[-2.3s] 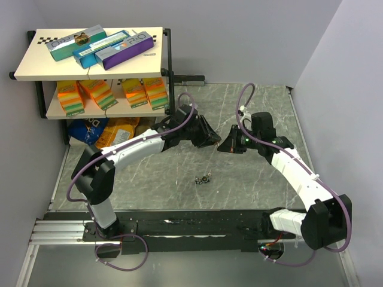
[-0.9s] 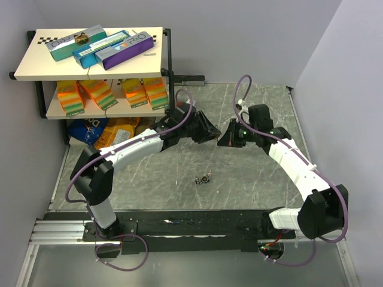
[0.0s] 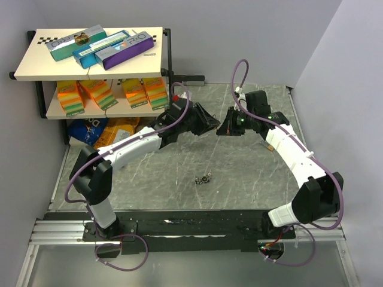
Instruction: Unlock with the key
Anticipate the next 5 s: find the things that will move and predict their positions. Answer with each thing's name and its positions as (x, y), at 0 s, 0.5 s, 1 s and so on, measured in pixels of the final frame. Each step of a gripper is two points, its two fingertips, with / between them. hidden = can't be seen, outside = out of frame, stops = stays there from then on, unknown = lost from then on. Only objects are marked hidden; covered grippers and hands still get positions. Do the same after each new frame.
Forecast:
brass padlock with key: (215, 124) (215, 121) (215, 118) (215, 114) (214, 110) (215, 120) (214, 138) (213, 141) (212, 141) (211, 138) (214, 136)
robot's left gripper: (214, 128)/(219, 124) (216, 126)/(221, 122) (216, 123)/(221, 120) (215, 119)/(219, 116) (215, 116)/(219, 113) (211, 122)/(215, 120) (211, 144)/(213, 144) (211, 145)/(211, 146) (211, 144)/(211, 145) (210, 139)/(212, 141) (208, 138)/(215, 140)
robot's right gripper: (218, 132)/(218, 132) (220, 128)/(220, 128) (220, 124)/(220, 124) (217, 121)/(217, 121) (217, 118)/(217, 118) (222, 125)/(228, 125) (218, 120)/(220, 116) (211, 130)/(211, 127) (210, 135)/(210, 133) (210, 133)/(210, 133) (214, 133)/(214, 133)

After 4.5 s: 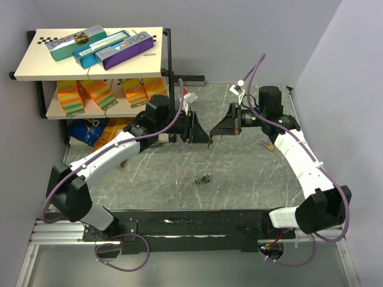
brass padlock with key: (211, 138) (214, 136) (209, 147) (202, 149) (200, 140) (200, 139) (200, 139) (200, 139) hidden (200, 139) (200, 139)
robot's left gripper: (210, 139)/(212, 141) (208, 138)/(215, 140) (202, 151)/(209, 152) (197, 153)/(203, 153) (195, 142)/(202, 142) (193, 140)/(204, 140) (191, 139)/(209, 139) (200, 144)/(216, 152) (199, 166)/(211, 177) (202, 171)/(211, 182) (202, 178)/(204, 181)
robot's right gripper: (210, 133)/(210, 133) (214, 133)/(214, 133) (207, 138)/(214, 141) (221, 143)/(229, 147) (224, 139)/(232, 143) (229, 140)/(238, 144) (233, 145)/(242, 148) (235, 145)/(245, 148) (235, 146)/(245, 149) (235, 146)/(245, 149) (238, 145)/(249, 149)

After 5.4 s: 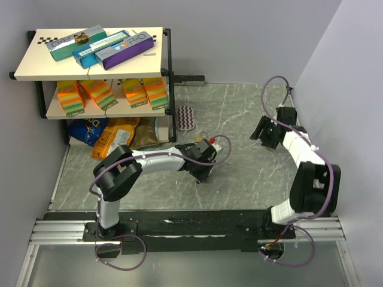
long-shackle brass padlock: (268, 146) (268, 146) (267, 146) (243, 143) (236, 142) (237, 143) (237, 145) (237, 145) (237, 145) (237, 145) hidden
robot's left gripper: (201, 177)/(205, 179) (199, 173)/(203, 175) (199, 173)/(203, 175) (199, 174)/(203, 176) (197, 175)/(201, 177) (198, 175)/(201, 177) (196, 177)/(200, 179) (197, 179)/(202, 182) (203, 164)/(216, 170) (201, 170)/(209, 175) (204, 175)/(206, 176)
robot's right gripper: (251, 138)/(262, 144) (255, 139)/(265, 143) (253, 141)/(260, 143) (231, 141)/(237, 143) (215, 124)/(224, 127) (230, 138)/(239, 141) (229, 148)/(238, 151) (230, 149)/(239, 153) (230, 146)/(240, 150) stops

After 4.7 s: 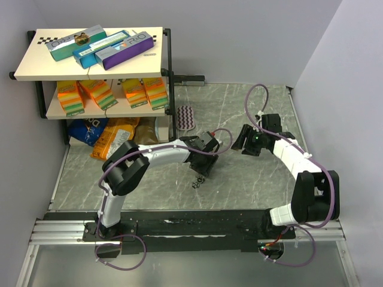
keys with black-and-white charm: (199, 182) (200, 182) (201, 182) (201, 182) (201, 182) (202, 182) (204, 181) (204, 181) (203, 180) (205, 172) (212, 160)
robot's left gripper: (200, 172)/(207, 176) (206, 176)/(206, 176) (205, 159)/(205, 159) (192, 164)/(205, 167) (192, 178)/(204, 181) (201, 182)/(201, 182) (206, 160)/(209, 161) (195, 175)/(209, 180) (197, 180)/(205, 185) (201, 180)/(202, 180) (212, 162)/(213, 162)
robot's right gripper: (232, 148)/(242, 152) (233, 149)/(242, 154) (230, 150)/(239, 154) (222, 156)/(231, 160) (223, 155)/(232, 159) (224, 153)/(233, 158) (223, 150)/(231, 156) (224, 151)/(232, 157) (225, 151)/(233, 157) (227, 150)/(234, 157) (222, 147)/(227, 155)

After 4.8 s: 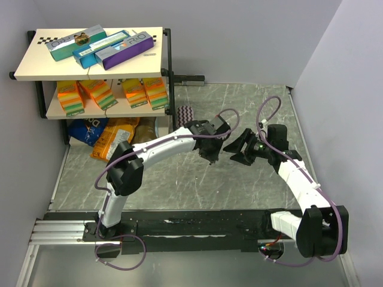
keys with black-and-white charm: (211, 160) (212, 160) (213, 158) (212, 156) (214, 157) (216, 156) (219, 156) (221, 153) (221, 138) (225, 141) (226, 142)
robot's left gripper: (213, 162)/(213, 162) (214, 163)/(215, 163) (215, 161)/(215, 161) (213, 157)/(214, 157) (215, 159)/(215, 159) (218, 158)/(218, 158) (221, 158)/(221, 158) (219, 154)/(225, 156) (199, 132)/(215, 133) (208, 119)/(216, 117) (217, 125)/(219, 124)
robot's right gripper: (224, 149)/(230, 157) (220, 149)/(225, 158) (216, 150)/(221, 160) (215, 148)/(219, 158) (225, 145)/(228, 155) (220, 145)/(223, 155) (217, 143)/(219, 150) (216, 142)/(216, 142) (212, 125)/(212, 125) (215, 129)/(215, 129) (216, 130)/(216, 130)

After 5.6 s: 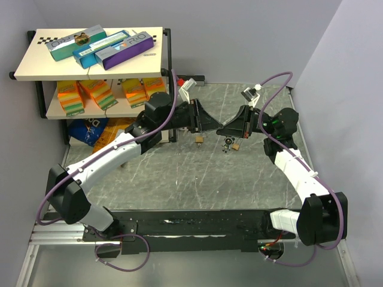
keys with black-and-white charm: (227, 142) (228, 142) (228, 142) (227, 142) (220, 142) (221, 144) (220, 145) (219, 144) (224, 141) (240, 138) (248, 141)
robot's left gripper: (220, 126)/(223, 126) (222, 124)/(222, 124) (222, 123)/(222, 123) (220, 125)/(220, 125) (220, 126)/(220, 126) (221, 127)/(221, 127) (221, 128)/(221, 128) (222, 127)/(222, 127) (214, 123)/(224, 121) (213, 127)/(228, 126) (214, 140)/(230, 142)
robot's right gripper: (216, 131)/(216, 131) (216, 132)/(216, 132) (217, 132)/(216, 132) (222, 132)/(221, 132) (223, 133)/(224, 132) (223, 132)/(223, 132) (221, 134)/(221, 134) (220, 135)/(220, 135) (230, 130)/(230, 130) (248, 124)/(248, 124) (255, 128)/(255, 128)

